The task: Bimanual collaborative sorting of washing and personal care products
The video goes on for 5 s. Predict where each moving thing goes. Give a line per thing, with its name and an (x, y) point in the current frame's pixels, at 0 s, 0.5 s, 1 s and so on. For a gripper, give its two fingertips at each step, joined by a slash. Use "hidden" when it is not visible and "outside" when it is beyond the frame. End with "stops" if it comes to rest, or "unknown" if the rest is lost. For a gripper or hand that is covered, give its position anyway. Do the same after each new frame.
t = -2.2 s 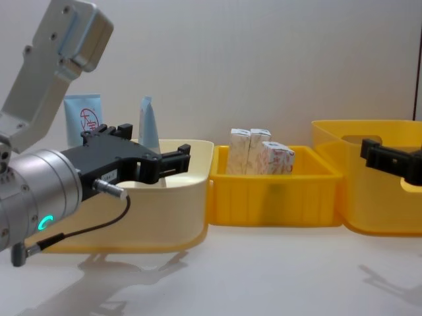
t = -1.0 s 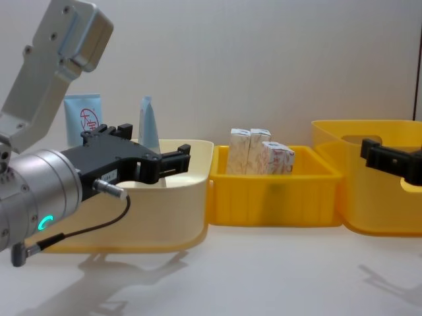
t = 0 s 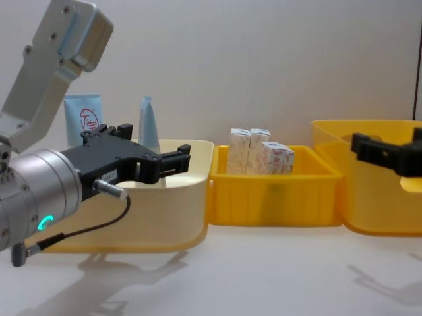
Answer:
right gripper: (355, 144)/(417, 136) (313, 130)/(371, 124) (293, 136)/(347, 132) (275, 122)/(327, 121) (256, 117)/(308, 115) (247, 126)/(302, 125) (246, 137)/(301, 135) (247, 141)/(301, 140) (249, 146)/(300, 144) (254, 149)/(295, 147) (259, 149)/(288, 147)

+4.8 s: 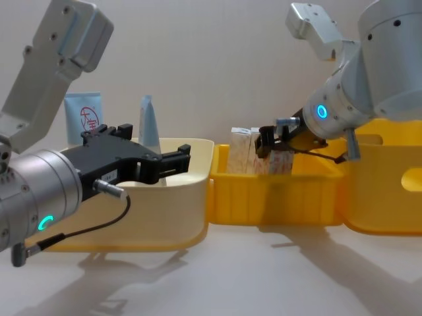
pink patterned tissue pack: (273, 175) (273, 175) (272, 156) (305, 116) (348, 70) (390, 24) (413, 58) (404, 140) (400, 164) (400, 168) (402, 168)
left gripper: (126, 132)/(185, 157) (126, 132)/(185, 157) (126, 132)/(185, 157) (126, 132)/(185, 157) (126, 132)/(185, 157) (126, 132)/(185, 157) (126, 132)/(185, 157) (126, 132)/(185, 157) (127, 123)/(186, 149) (124, 118)/(181, 142) (117, 117)/(173, 137)
right gripper: (259, 149)/(288, 147) (259, 149)/(288, 147) (260, 128)/(288, 126) (294, 88)/(321, 87) (336, 44)/(363, 43) (378, 0)/(405, 0) (401, 17)/(421, 17) (397, 61)/(421, 62) (391, 80)/(421, 81) (389, 87)/(421, 87) (389, 89)/(421, 90)

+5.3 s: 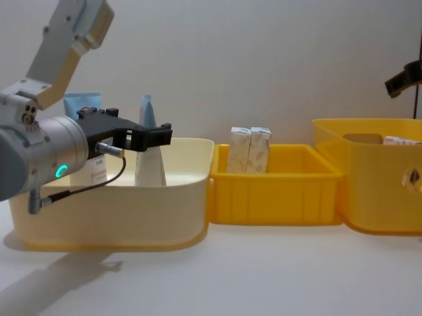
blue and white cleanser tube: (150, 161) (150, 161) (147, 160) (141, 159) (139, 159) (139, 158) (141, 107) (149, 57) (150, 38) (148, 29) (152, 22)
left gripper: (113, 116)/(167, 134) (117, 122)/(168, 135) (124, 128)/(164, 136) (136, 132)/(154, 135) (140, 132)/(152, 134) (140, 131)/(153, 133) (143, 81)/(155, 83) (149, 28)/(161, 29) (149, 8)/(160, 7) (145, 1)/(157, 0) (148, 0)/(159, 0)
right gripper: (389, 90)/(421, 91) (389, 90)/(421, 91) (389, 90)/(421, 91) (389, 90)/(421, 91) (389, 90)/(421, 91) (389, 90)/(421, 91) (389, 90)/(421, 91) (381, 85)/(421, 82) (355, 76)/(397, 68) (325, 67)/(363, 58) (283, 59)/(318, 52)

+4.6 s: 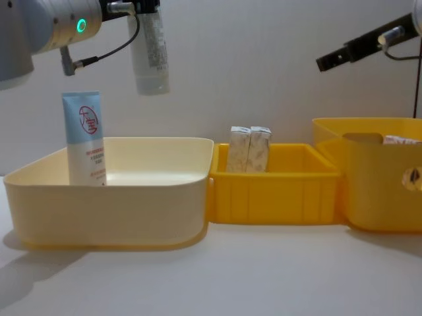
blue and white cleanser tube: (148, 28) (154, 21) (161, 20) (167, 18) (160, 21) (156, 26) (156, 25) (156, 24) (159, 22) (163, 20) (167, 18)
left gripper: (144, 0)/(156, 0) (148, 0)/(160, 0) (155, 0)/(167, 0) (160, 0)/(172, 0) (154, 0)/(166, 0) (150, 0)/(162, 0) (151, 0)/(163, 0) (152, 0)/(163, 0) (155, 0)/(167, 0) (159, 0)/(171, 0) (164, 0)/(175, 0)
right gripper: (319, 65)/(355, 56) (274, 57)/(309, 51) (208, 54)/(244, 44) (145, 51)/(183, 37) (127, 52)/(163, 38) (136, 57)/(170, 42) (139, 60)/(170, 46) (142, 63)/(171, 49) (142, 60)/(171, 47) (141, 56)/(171, 43) (140, 51)/(170, 39)

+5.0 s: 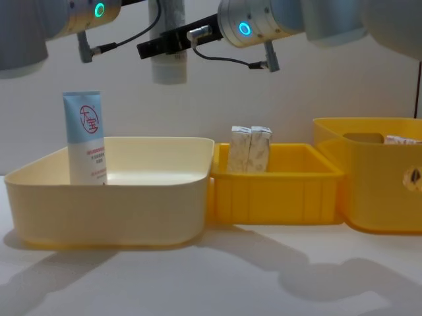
blue and white cleanser tube: (167, 18) (169, 18) (169, 18) (169, 18) (173, 18) (177, 18) (231, 12) (307, 6) (367, 4) (385, 11) (382, 36)
left gripper: (164, 0)/(175, 0) (164, 0)/(175, 0) (164, 0)/(175, 0) (160, 0)/(179, 0) (154, 0)/(185, 0) (148, 0)/(191, 0) stops
right gripper: (140, 51)/(170, 39) (144, 47)/(166, 40) (146, 45)/(164, 39) (148, 45)/(163, 39) (153, 45)/(167, 39) (157, 46)/(171, 39) (215, 38)/(227, 32) (286, 19)/(299, 13) (348, 14)/(361, 9) (369, 30)/(384, 22) (369, 60)/(386, 50)

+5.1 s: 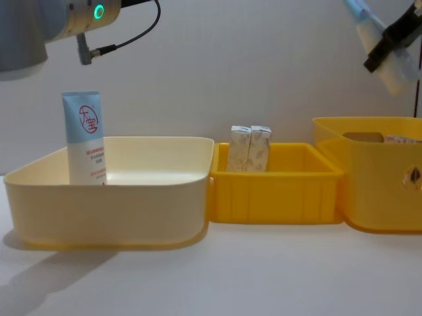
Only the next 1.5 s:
pink patterned tissue pack: (403, 168) (412, 182) (412, 185) (411, 188)
blue and white cleanser tube: (381, 42) (359, 151) (351, 151) hidden
right gripper: (368, 66)/(386, 56) (359, 101)/(386, 90) (360, 111)/(384, 103) (360, 114)/(384, 106)

